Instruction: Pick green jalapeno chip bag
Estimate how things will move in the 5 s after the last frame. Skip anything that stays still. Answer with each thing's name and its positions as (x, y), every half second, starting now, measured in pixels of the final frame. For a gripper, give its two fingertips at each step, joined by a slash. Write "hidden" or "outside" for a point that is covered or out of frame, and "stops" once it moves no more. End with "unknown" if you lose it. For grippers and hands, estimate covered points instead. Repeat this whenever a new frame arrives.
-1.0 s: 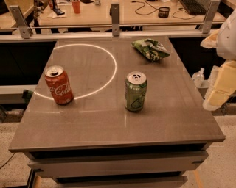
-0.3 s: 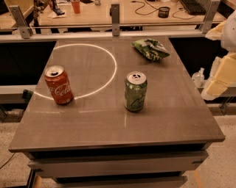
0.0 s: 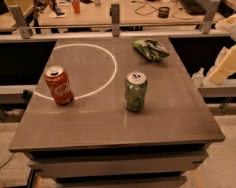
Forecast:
robot gripper with yellow fingers: (206, 83)/(217, 26) (192, 76)/(216, 22) (178, 59)/(207, 15) (166, 50)/(200, 14) (164, 53)/(198, 18) (162, 56)/(194, 24) (158, 60)/(188, 30) (152, 61)/(179, 32) (147, 65)/(170, 37) (148, 63)/(162, 44) (151, 59)/(156, 50)

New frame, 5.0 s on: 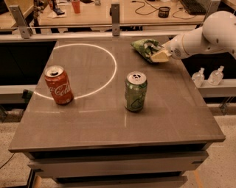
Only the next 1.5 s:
green jalapeno chip bag: (149, 50) (142, 45) (136, 38) (132, 32)
robot gripper with yellow fingers: (151, 59)/(156, 50) (148, 52)/(152, 44) (144, 44)/(148, 37) (141, 39)/(145, 32)

